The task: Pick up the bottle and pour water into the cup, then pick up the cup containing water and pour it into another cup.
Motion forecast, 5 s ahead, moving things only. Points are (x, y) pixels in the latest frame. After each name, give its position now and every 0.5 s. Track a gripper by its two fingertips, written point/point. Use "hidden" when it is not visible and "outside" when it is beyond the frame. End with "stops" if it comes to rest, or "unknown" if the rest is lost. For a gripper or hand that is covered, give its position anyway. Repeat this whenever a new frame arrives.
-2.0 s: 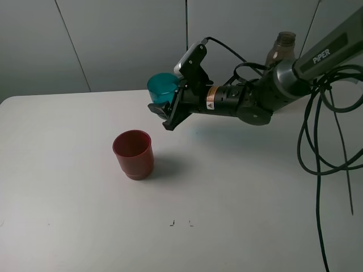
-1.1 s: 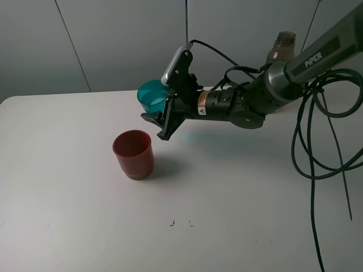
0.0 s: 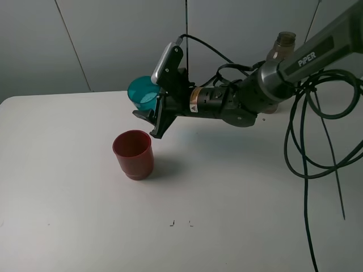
teal translucent cup: (147, 98) (145, 99) (142, 101) (140, 102) (139, 101) (139, 100) (137, 96) (134, 92) (133, 88) (132, 86) (130, 85)
black robot gripper: (133, 112)/(149, 92) (131, 114)/(146, 93) (131, 117)/(142, 93) (134, 119)/(135, 89) (136, 118)/(132, 85) (139, 116)/(130, 84) (139, 112)/(126, 80) (138, 105)/(122, 74) (139, 100)/(119, 72) (138, 96)/(116, 71) (137, 95)/(114, 71)

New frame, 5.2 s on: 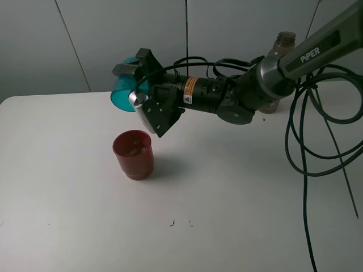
teal translucent cup: (130, 84) (132, 85) (141, 71) (151, 73) (178, 81) (203, 96) (211, 109) (209, 108) stops
black robot gripper: (136, 94)/(113, 71) (125, 102)/(128, 69) (121, 85)/(142, 65) (130, 82)/(154, 66) (159, 85)/(183, 74) (184, 97)/(209, 89) (193, 112)/(217, 102) (190, 111)/(217, 100) (188, 113)/(219, 100) (192, 120)/(224, 106) (204, 120)/(237, 106)

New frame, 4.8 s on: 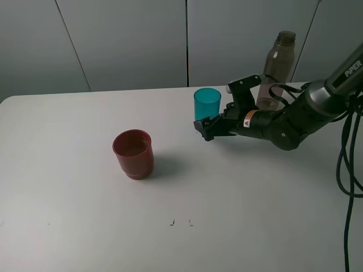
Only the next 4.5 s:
black robot gripper: (195, 124)/(227, 110) (219, 114)/(252, 101) (296, 95)/(326, 80) outside outside outside outside outside outside outside

